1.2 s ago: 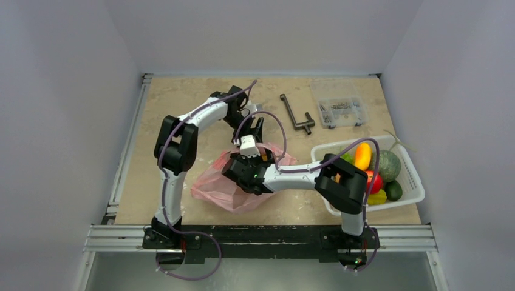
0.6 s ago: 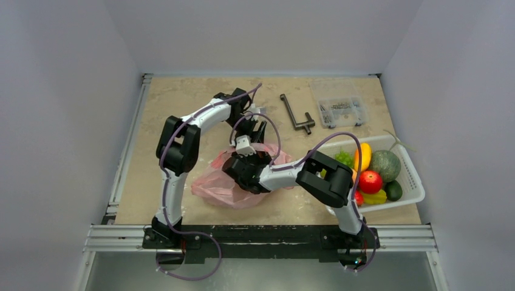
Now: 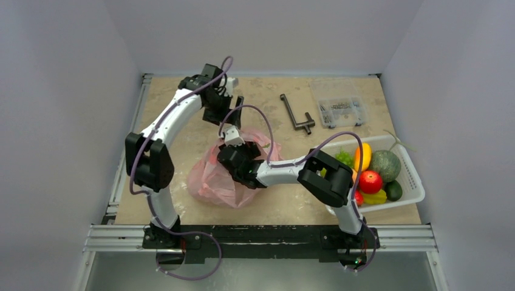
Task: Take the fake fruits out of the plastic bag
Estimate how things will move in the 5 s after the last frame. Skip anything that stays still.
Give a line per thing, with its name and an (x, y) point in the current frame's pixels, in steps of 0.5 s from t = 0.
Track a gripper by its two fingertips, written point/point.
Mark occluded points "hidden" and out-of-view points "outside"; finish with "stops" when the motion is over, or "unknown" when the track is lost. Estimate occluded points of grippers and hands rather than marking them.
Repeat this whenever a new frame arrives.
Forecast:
pink plastic bag: (230, 170) (234, 170) (238, 170) (232, 167) (226, 163) stops
pale yellow fake fruit: hidden hidden hidden hidden hidden hidden (257, 132) hidden hidden (340, 160) (340, 162)
robot's left gripper: (222, 125)/(240, 128) (207, 115)/(227, 118) (205, 125)/(226, 126) (223, 154)/(238, 155) (215, 158)/(217, 158) (210, 156)/(212, 156) (205, 154)/(212, 155) (198, 152)/(215, 154) (192, 147)/(212, 151) (190, 145)/(211, 149) (189, 142)/(210, 147)
robot's right gripper: (237, 146)/(252, 140) (232, 156)/(245, 148) (238, 158)/(252, 151) (234, 155)/(248, 149) (231, 156)/(245, 149) (231, 160)/(245, 153) (243, 142)/(258, 137) (308, 138)/(325, 144) (339, 151)/(352, 163) (333, 151)/(348, 166) (335, 154)/(353, 170)

